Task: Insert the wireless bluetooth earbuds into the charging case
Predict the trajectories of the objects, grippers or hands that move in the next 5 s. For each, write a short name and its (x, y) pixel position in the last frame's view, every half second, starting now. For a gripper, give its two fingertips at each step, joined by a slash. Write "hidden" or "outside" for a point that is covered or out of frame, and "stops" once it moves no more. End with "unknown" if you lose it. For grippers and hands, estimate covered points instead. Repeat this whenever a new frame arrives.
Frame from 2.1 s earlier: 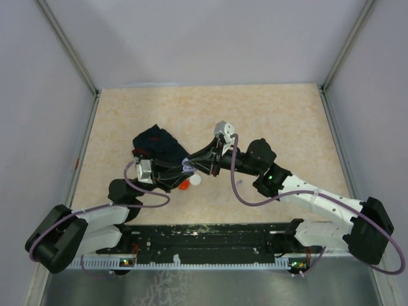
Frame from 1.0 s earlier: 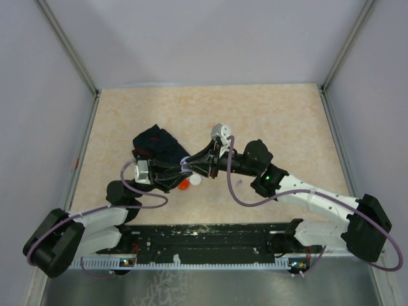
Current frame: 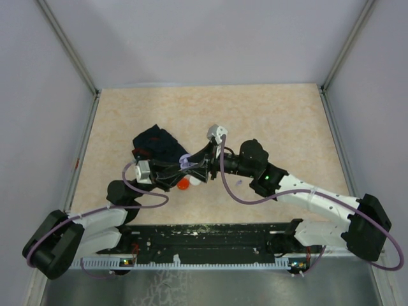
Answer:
robot's right gripper: (184, 168)/(188, 158) (184, 168)/(191, 156) (188, 159)/(197, 149) (219, 166)/(231, 161) (236, 177)/(245, 176) (238, 181)/(245, 180) (238, 181)/(243, 181) (236, 181)/(240, 181) (234, 181)/(238, 180) stops

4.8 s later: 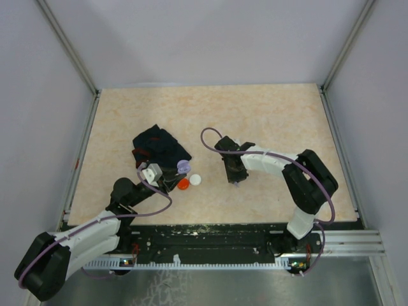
purple earbud: (237, 184) (235, 184) (230, 180) (219, 159) (208, 154) (199, 157) (192, 161) (191, 162) stops
robot's left gripper: (183, 169)/(186, 173) (183, 170)/(186, 173) (184, 170)/(186, 174) (187, 171)/(189, 175) (189, 166)/(191, 170) stops
robot's right gripper: (233, 182)/(237, 181) (233, 183)/(236, 182) (229, 179)/(232, 178) (219, 155)/(221, 154) (204, 148)/(206, 146) (196, 155)/(197, 153) (191, 159)/(191, 156) (189, 162)/(189, 159) (188, 162)/(189, 160) (189, 165)/(190, 161) (191, 166)/(194, 160)

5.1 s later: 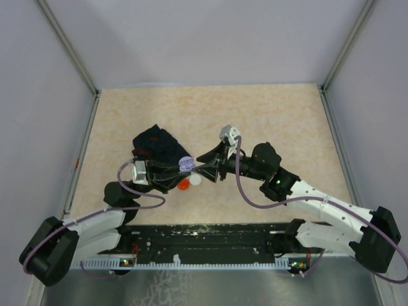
purple charging case: (187, 164) (188, 167) (189, 170) (191, 174) (190, 178) (188, 188) (190, 193) stops
robot's left gripper: (189, 167)/(190, 171) (190, 172)/(191, 177) (191, 173)/(192, 178) (192, 173)/(193, 178) (190, 177)/(191, 179) (187, 194)/(190, 194) (189, 196)/(192, 196) (179, 190)/(191, 188) (144, 170)/(162, 169) (116, 171)/(135, 167) (114, 173)/(132, 170)
robot's right gripper: (192, 168)/(196, 159) (187, 167)/(194, 151) (185, 180)/(188, 166) (190, 176)/(192, 161) (206, 167)/(219, 154) (220, 165)/(237, 155) (225, 167)/(242, 157) (230, 168)/(249, 159) (248, 160)/(273, 154) (274, 157)/(301, 156) (276, 158)/(302, 157)

